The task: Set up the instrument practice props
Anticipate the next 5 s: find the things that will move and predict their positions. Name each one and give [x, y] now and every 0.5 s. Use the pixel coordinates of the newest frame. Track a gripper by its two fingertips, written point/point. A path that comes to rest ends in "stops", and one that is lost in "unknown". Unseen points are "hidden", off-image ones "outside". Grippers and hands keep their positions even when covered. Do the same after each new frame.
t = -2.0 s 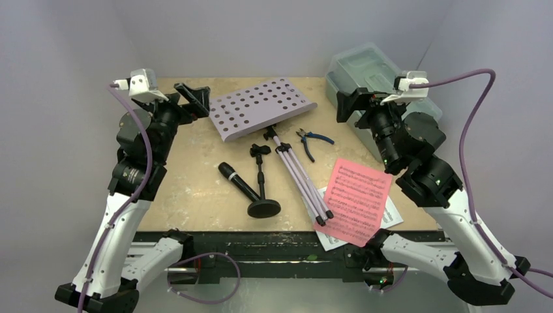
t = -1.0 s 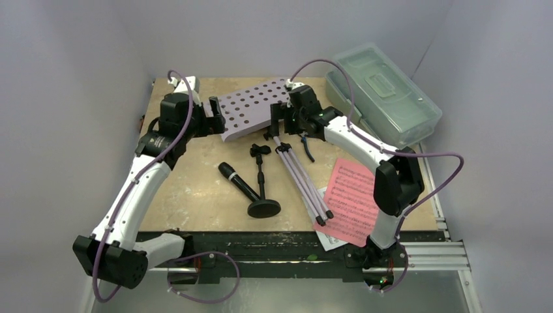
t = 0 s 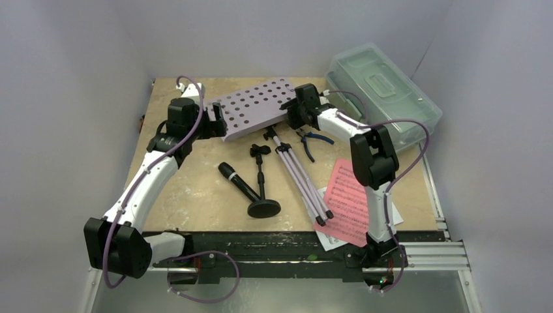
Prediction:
lilac perforated music stand: [273, 132] [273, 132] [269, 127] [260, 97] [256, 54] [258, 34] [248, 31] [238, 39] [244, 43] [252, 45] [243, 43]
pink sheet music: [353, 202] [353, 202] [351, 203] [339, 202] [334, 198] stops
white sheet music: [353, 209] [353, 209] [350, 210] [335, 208] [327, 204] stops
robot's left gripper: [201, 126]/[225, 124] [204, 125]/[228, 124] [196, 123]/[220, 121] [168, 91]/[198, 88] [190, 107]/[213, 102] [204, 121]/[223, 118] [221, 113]/[236, 110] [159, 66]/[188, 60] [185, 60]/[212, 55] [212, 57]/[225, 60] [220, 55]/[221, 56]
robot's right gripper: [282, 109]/[288, 121] [280, 112]/[283, 119] [279, 111]/[281, 116] [277, 90]/[277, 96] [285, 31]/[285, 38] [282, 9]/[281, 15] [274, 4]/[272, 8] [262, 18]/[260, 20] [276, 26]/[273, 28] [281, 29]/[278, 31] [285, 36]/[279, 46]

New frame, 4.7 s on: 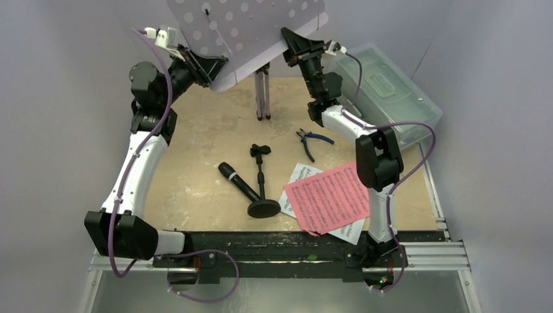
lilac perforated music stand: [252, 46] [234, 40] [237, 43] [238, 44] [241, 44] [243, 47] [247, 52] [270, 48] [268, 52] [260, 49] [254, 46]
robot's left gripper: [222, 57]/[225, 57] [215, 55]/[216, 55] [218, 59]/[219, 59] [223, 59]/[223, 60] [225, 59]/[226, 60] [208, 52]/[224, 56] [155, 66]/[177, 59] [213, 82]/[227, 82] [247, 65]/[258, 71] [252, 50]/[258, 54] [252, 47]/[259, 51]
robot's right gripper: [282, 29]/[279, 32] [283, 62]/[291, 65] [255, 98]/[276, 90] [246, 85]/[267, 73] [247, 74]/[258, 69] [249, 76]/[261, 70] [248, 80]/[258, 72] [256, 76]/[264, 69] [248, 83]/[254, 75] [243, 83]/[250, 75] [242, 84]/[250, 76]

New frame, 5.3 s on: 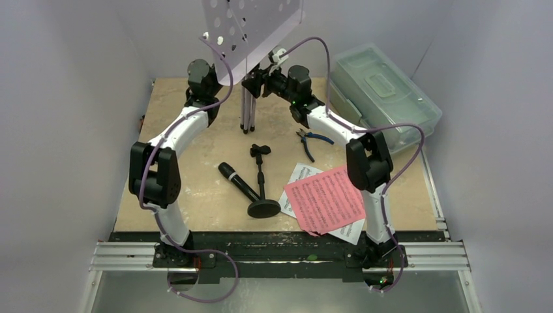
lilac perforated music stand: [251, 43] [253, 46] [247, 46] [244, 45] [242, 32] [242, 23] [248, 38] [233, 26] [211, 17] [220, 26] [230, 36]
robot's left gripper: [253, 46]/[257, 48] [254, 48]/[258, 51] [251, 48]/[255, 50] [248, 47]/[252, 49] [243, 24]/[248, 26] [247, 7]/[252, 9] [249, 38]/[253, 40] [238, 4]/[243, 7] outside [230, 4]/[236, 7] [236, 20]/[240, 22]
robot's right gripper: [242, 83]/[251, 76] [252, 91]/[268, 81] [256, 83]/[261, 80] [250, 82]/[253, 81] [252, 65]/[253, 64] [255, 55]/[257, 54] [261, 80]/[263, 79] [267, 77]/[268, 77] [258, 91]/[260, 90] [257, 95]/[269, 87] [233, 99]/[241, 98]

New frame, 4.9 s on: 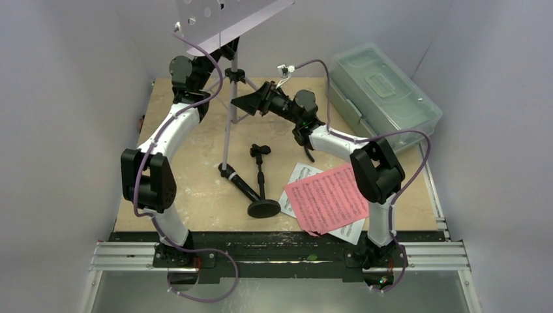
lilac perforated music stand: [230, 35] [225, 37] [218, 39] [213, 39] [214, 39] [216, 38] stops
robot's left gripper: [235, 19]/[240, 22] [235, 19]/[240, 21] [233, 14]/[238, 17] [220, 29]/[223, 32] [204, 46]/[221, 52] [187, 91]/[208, 83] [214, 131]/[227, 128] [232, 122]/[234, 123] stops
robot's right gripper: [233, 100]/[240, 98] [229, 93]/[231, 94] [230, 95]/[231, 96] [220, 103]/[221, 103] [218, 104]/[219, 104] [222, 102]/[224, 102] [224, 102]/[225, 102] [228, 103]/[231, 104] [257, 95]/[275, 90] [239, 93]/[250, 85] [238, 88]/[240, 87]

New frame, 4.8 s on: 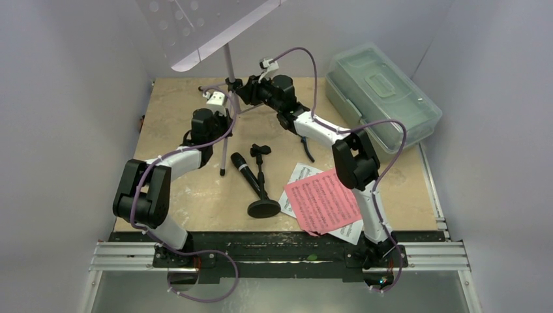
robot's right gripper: [237, 90]/[243, 88] [239, 89]/[239, 91] [247, 94]/[252, 104] [247, 83]/[248, 83] [242, 87]/[242, 87] [249, 105]/[251, 106] [232, 93]/[244, 90] [239, 86]/[247, 87] [236, 92]/[250, 91] [234, 90]/[249, 88] [230, 83]/[242, 82]

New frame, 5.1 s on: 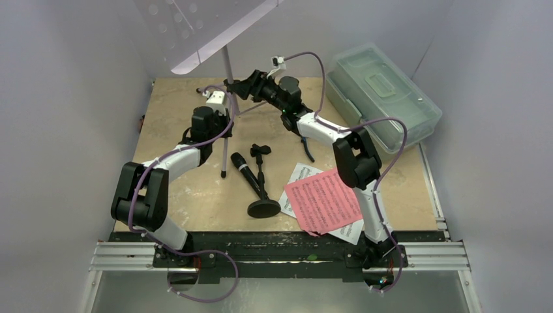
robot's right gripper: [230, 86]/[242, 86] [230, 91]/[241, 91] [230, 90]/[243, 87] [227, 90]/[238, 87] [231, 92]/[240, 91] [236, 93]/[237, 94] [244, 85]/[245, 96] [243, 91]/[254, 94] [241, 92]/[248, 96] stops

